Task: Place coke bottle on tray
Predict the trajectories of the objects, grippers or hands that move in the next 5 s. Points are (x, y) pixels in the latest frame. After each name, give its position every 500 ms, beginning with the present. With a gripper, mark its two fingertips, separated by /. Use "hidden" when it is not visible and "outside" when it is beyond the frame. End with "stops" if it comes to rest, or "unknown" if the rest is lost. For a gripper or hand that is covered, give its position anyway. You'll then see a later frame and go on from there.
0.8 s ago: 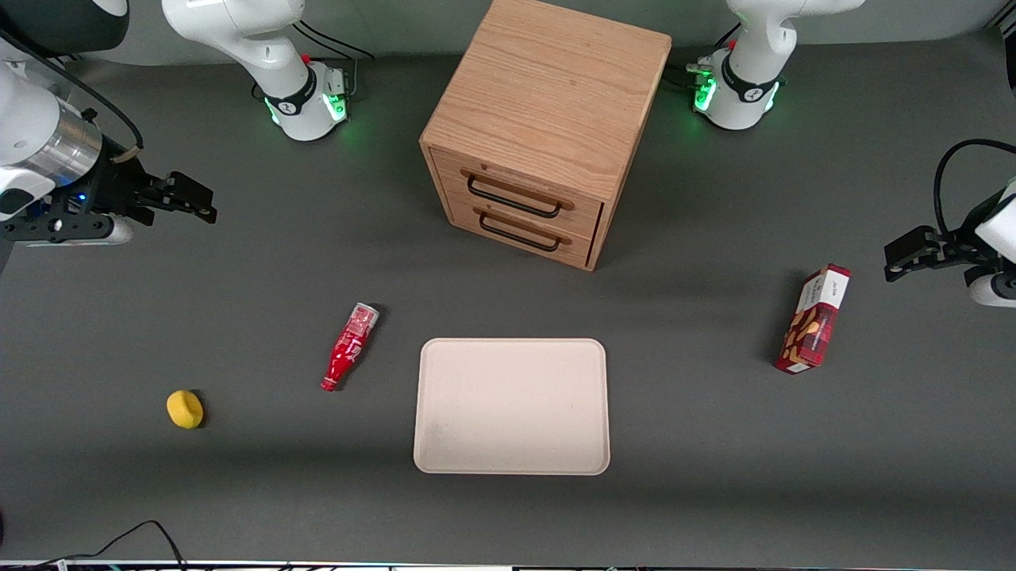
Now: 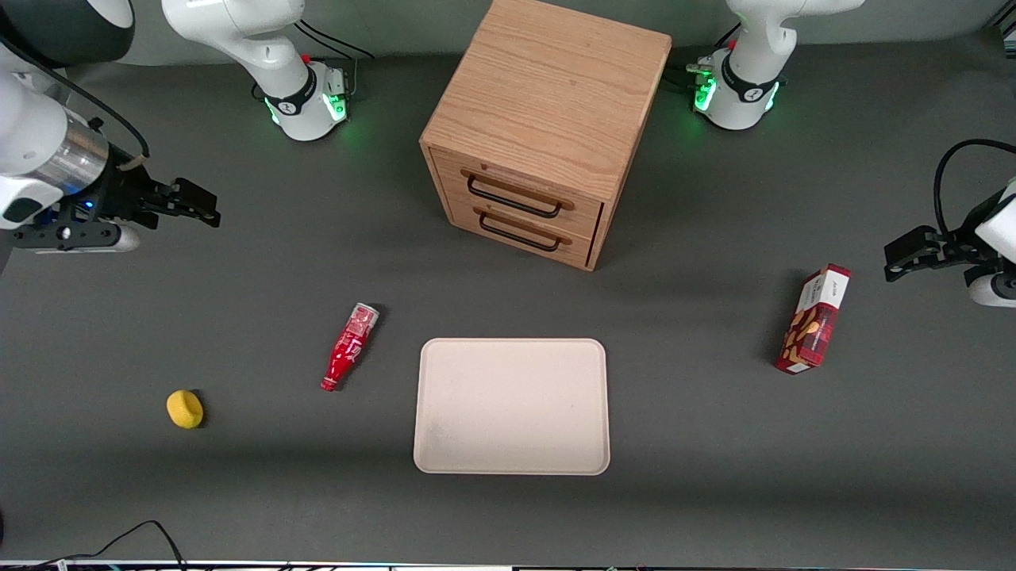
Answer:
red coke bottle: (351, 344) (351, 344) (351, 344) (351, 344) (351, 344) (351, 344) (338, 335) (275, 288) (218, 240) (341, 314) (417, 382)
left gripper: (219, 224)/(216, 200) (286, 268)/(286, 251) (337, 319)/(338, 306) (358, 341)/(355, 325) (361, 344)/(354, 329) (364, 346)/(352, 332) (352, 336)/(341, 323) (297, 290)/(286, 273) (243, 243)/(231, 225) (366, 323)/(353, 308) (441, 379)/(423, 371)

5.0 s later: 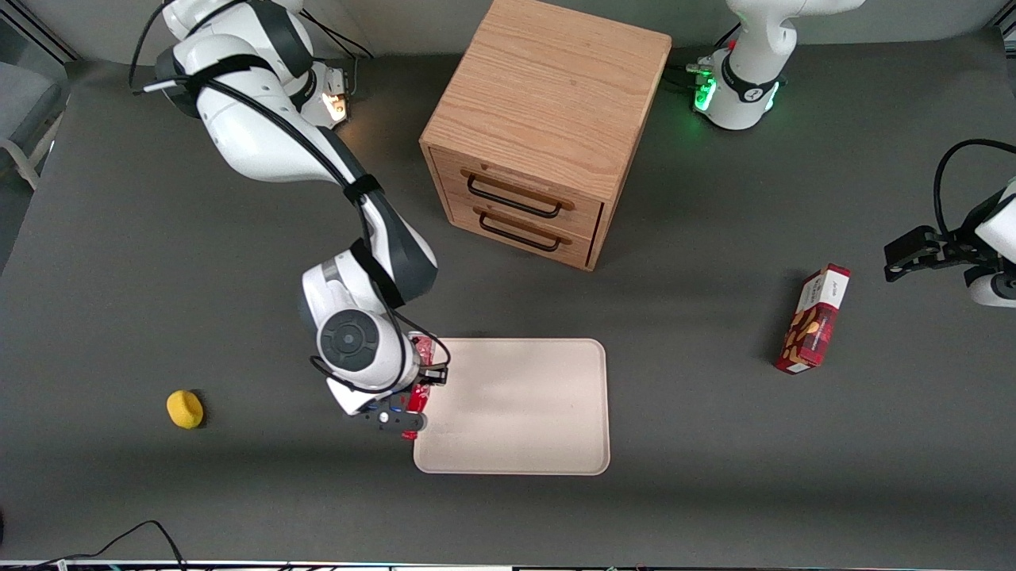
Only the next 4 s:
red coke bottle: (419, 384) (425, 391) (432, 398) (438, 403) (445, 405) (452, 407) (465, 409) (486, 412) (502, 414)
left gripper: (443, 381)/(426, 373) (449, 386)/(431, 379) (456, 392)/(436, 384) (459, 394)/(439, 386) (454, 383)/(437, 374) (449, 373)/(435, 363) (396, 325)/(388, 311) (292, 246)/(291, 227) (213, 205)/(209, 181)

